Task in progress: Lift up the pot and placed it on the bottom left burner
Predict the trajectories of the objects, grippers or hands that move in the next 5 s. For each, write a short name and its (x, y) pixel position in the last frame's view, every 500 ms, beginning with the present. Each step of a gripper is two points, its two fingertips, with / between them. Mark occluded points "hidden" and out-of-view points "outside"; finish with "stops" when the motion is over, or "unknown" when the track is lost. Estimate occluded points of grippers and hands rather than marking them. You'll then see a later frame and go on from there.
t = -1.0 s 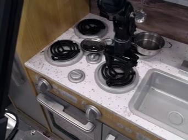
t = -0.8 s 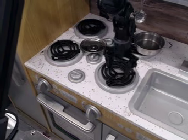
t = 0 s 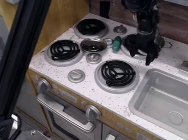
silver two-handled pot: (149, 44) (149, 44) (149, 44) (144, 46) (138, 48) (133, 50) (108, 48) (78, 44) (65, 41) (64, 42) (66, 46)
black robot gripper: (132, 56)/(147, 65) (140, 48)/(156, 57) (147, 47)/(160, 57) (146, 50)/(156, 58) (144, 53)/(151, 59) (142, 56)/(146, 60) (118, 52)/(121, 56) (88, 47)/(91, 50) (76, 45)/(79, 47) (74, 46)/(79, 48) (77, 48)/(83, 50)

